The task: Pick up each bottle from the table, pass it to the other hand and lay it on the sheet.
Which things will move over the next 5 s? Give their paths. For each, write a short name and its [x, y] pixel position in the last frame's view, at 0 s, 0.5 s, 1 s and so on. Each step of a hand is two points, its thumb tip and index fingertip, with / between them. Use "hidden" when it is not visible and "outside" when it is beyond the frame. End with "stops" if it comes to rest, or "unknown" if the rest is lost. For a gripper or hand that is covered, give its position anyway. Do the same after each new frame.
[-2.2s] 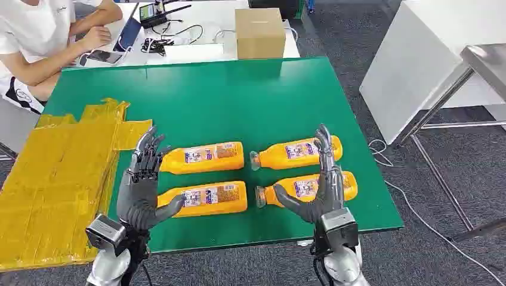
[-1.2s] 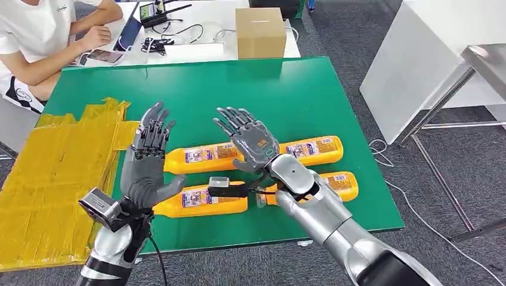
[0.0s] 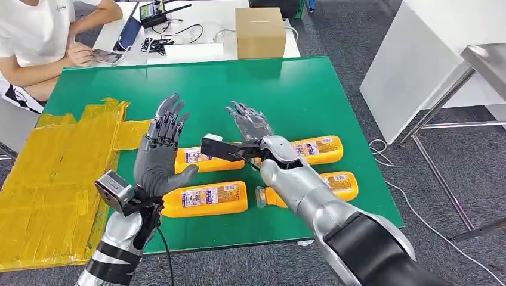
orange bottle with clear cap: [199, 200] [199, 200] [199, 200] [199, 200] [198, 207] [198, 207] [198, 208] [198, 206] [198, 207] [198, 224] [198, 220]
left robot hand: [196, 167]/[177, 94] [198, 167]/[180, 92] [200, 167]/[183, 93] [201, 167]/[184, 92] [204, 169]/[188, 96] [206, 171]/[191, 98] [207, 171]/[192, 100] [208, 170]/[194, 101] [210, 169]/[195, 102] [212, 166]/[197, 100] [212, 165]/[196, 100]
right robot hand: [231, 152]/[226, 107] [224, 160]/[215, 119] [223, 162]/[215, 122] [225, 164]/[218, 125] [230, 180]/[229, 144] [230, 181]/[226, 146] [228, 184]/[223, 149] [229, 182]/[223, 149] [227, 182]/[221, 151] [230, 194]/[228, 171] [230, 199]/[226, 179]
human hand on the left: [85, 47]/[94, 55] [85, 46]/[93, 54] [85, 47]/[95, 55] [85, 46]/[92, 53] [85, 46]/[92, 53] [87, 46]/[94, 52] [98, 53]/[105, 63] [102, 57]/[110, 65] stops

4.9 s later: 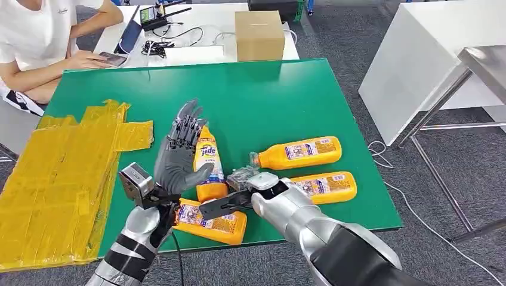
orange bottle with clear cap: [208, 164] [205, 165] [205, 165] [203, 153] [201, 148] [200, 155] [200, 159] stops
orange bottle with clear cap: [198, 220] [198, 220] [198, 220] [198, 219] [198, 219] [198, 219] [198, 219] [198, 219] [198, 213] [199, 206] [201, 206]
left robot hand: [212, 165]/[196, 100] [208, 168]/[191, 105] [198, 177]/[176, 115] [180, 187]/[155, 126] [169, 194]/[142, 133] [169, 196]/[141, 135] [168, 198]/[139, 136] [166, 198]/[136, 137] stops
right robot hand: [230, 199]/[227, 179] [230, 186]/[228, 158] [230, 156]/[233, 105] [244, 194]/[250, 126] [254, 215]/[265, 139] [256, 209]/[277, 138] [258, 202]/[286, 136] [258, 192]/[291, 131] stops
human hand on the left: [104, 58]/[113, 66] [122, 71]/[134, 75] [179, 118]/[205, 113] [170, 126]/[184, 119] [158, 137]/[167, 129] [142, 150]/[156, 145] [127, 166]/[144, 160] [114, 182]/[129, 175] [137, 192]/[149, 191] [152, 185]/[160, 179] [157, 171]/[163, 155]

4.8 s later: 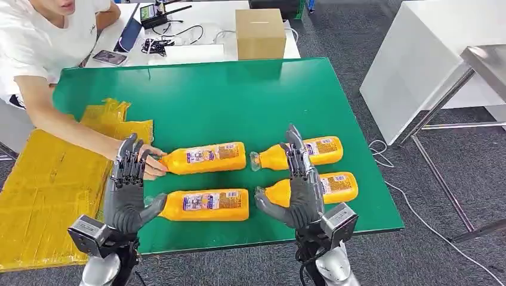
orange bottle with clear cap: [202, 159] [195, 164] [208, 164] [222, 163] [231, 163] [232, 163] [238, 167] [242, 173] [246, 169] [247, 165] [253, 143]
orange bottle with clear cap: [201, 205] [201, 206] [201, 206] [201, 206] [210, 208] [232, 213] stops
orange bottle with clear cap: [299, 153] [299, 153] [304, 153] [316, 153] [325, 153] [325, 153] [330, 154] [331, 153] stops
orange bottle with clear cap: [309, 190] [309, 190] [309, 190] [309, 190] [316, 189] [333, 189] stops
left robot hand: [165, 195]/[135, 134] [165, 195]/[135, 134] [166, 194]/[138, 132] [173, 187]/[148, 123] [182, 179]/[163, 112] [192, 173]/[176, 106] [198, 169]/[184, 104] [203, 167]/[190, 107] [204, 165]/[191, 108] [205, 166]/[191, 107] [201, 172]/[186, 111]
right robot hand: [256, 190]/[289, 130] [256, 190]/[288, 130] [250, 180]/[279, 121] [241, 165]/[255, 114] [233, 162]/[231, 121] [225, 180]/[219, 152] [234, 181]/[225, 156] [254, 186]/[251, 154] [260, 182]/[259, 152] [264, 180]/[263, 152] [260, 164]/[269, 137]
human hand on the left: [164, 170]/[167, 155] [148, 173]/[157, 156] [161, 169]/[166, 155] [145, 177]/[155, 169] [132, 181]/[147, 178] [145, 169]/[158, 165] [89, 107]/[96, 114] [43, 63]/[50, 73] [54, 77]/[58, 88] [39, 72]/[51, 87] [61, 89]/[75, 93]

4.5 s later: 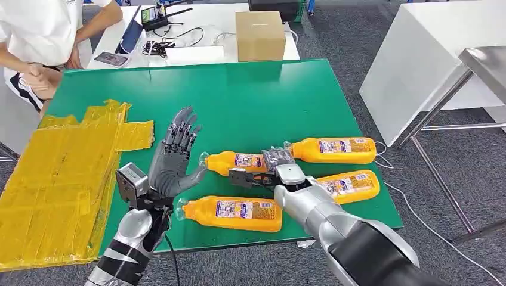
orange bottle with clear cap: [247, 165] [253, 143] [259, 121] [281, 119] [274, 131] [241, 144] [246, 145] [274, 136] [282, 128] [260, 125] [234, 131]
left robot hand: [205, 166]/[191, 107] [201, 172]/[186, 111] [197, 178]/[181, 115] [197, 176]/[179, 113] [200, 168]/[181, 108] [200, 163]/[181, 105] [195, 169]/[178, 112] [188, 180]/[174, 123] [194, 191]/[185, 132] [214, 197]/[211, 135] [216, 193]/[208, 133]
right robot hand: [264, 180]/[263, 152] [260, 164]/[269, 137] [256, 148]/[276, 121] [260, 146]/[292, 131] [240, 161]/[281, 148] [210, 178]/[257, 155] [221, 176]/[266, 151] [255, 163]/[294, 141] [269, 154]/[302, 132] [253, 153]/[281, 127] [236, 160]/[254, 128]
human hand on the left: [39, 72]/[51, 87] [61, 89]/[75, 93] [84, 107]/[99, 99] [90, 67]/[99, 66] [88, 42]/[95, 48] [93, 50]/[101, 54] [95, 52]/[104, 56] [95, 52]/[105, 56] [94, 52]/[105, 56] stops

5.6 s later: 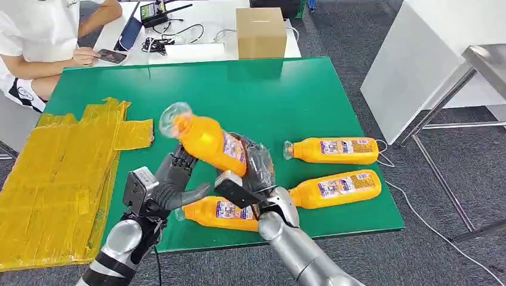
orange bottle with clear cap: [211, 145] [184, 164] [183, 164] [182, 164] [162, 156] [109, 143] [50, 140] [55, 187] [59, 187] [71, 188] [74, 187]
left robot hand: [210, 186]/[194, 135] [205, 182]/[198, 119] [205, 182]/[196, 121] [204, 182]/[199, 134] [187, 169]/[168, 142] [133, 151]/[104, 133] [66, 157]/[49, 124] [68, 198]/[77, 165] [74, 198]/[81, 166] [85, 198]/[92, 165] [92, 197]/[102, 164]
right robot hand: [221, 172]/[232, 134] [201, 194]/[207, 154] [195, 199]/[207, 159] [193, 201]/[208, 160] [199, 202]/[214, 153] [223, 202]/[243, 142] [261, 198]/[293, 140] [270, 198]/[304, 141] [266, 201]/[296, 145] [260, 203]/[286, 145] [258, 200]/[285, 144]

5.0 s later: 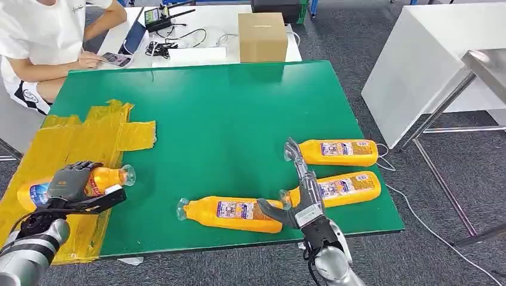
orange bottle with clear cap: [74, 187] [74, 187] [77, 187] [86, 182] [89, 155] [93, 136] [97, 117] [103, 92] [110, 65] [111, 60] [111, 58]
orange bottle with clear cap: [232, 214] [232, 214] [232, 214] [232, 214] [232, 214] [232, 214] [232, 214] [230, 205] [227, 194] [227, 192] [230, 160]
left robot hand: [92, 197]/[102, 164] [99, 195]/[103, 155] [102, 195]/[105, 155] [115, 190]/[114, 149] [123, 164]/[110, 121] [133, 157]/[107, 111] [143, 151]/[104, 101] [154, 149]/[113, 96] [167, 148]/[124, 92] [170, 148]/[128, 92] [172, 156]/[131, 97]
right robot hand: [258, 200]/[285, 144] [257, 198]/[285, 142] [255, 199]/[281, 143] [251, 205]/[271, 151] [254, 213]/[265, 164] [249, 226]/[249, 178] [245, 238]/[232, 192] [241, 228]/[228, 187] [236, 214]/[226, 179] [235, 210]/[225, 176] [236, 183]/[245, 150]
human hand on the left: [98, 56]/[108, 61] [98, 57]/[108, 59] [98, 56]/[106, 60] [98, 54]/[106, 57] [96, 57]/[102, 62] [92, 76]/[93, 90] [88, 96]/[84, 119] [86, 76]/[85, 94] [84, 46]/[89, 55] [89, 55]/[96, 59] [89, 54]/[95, 58]

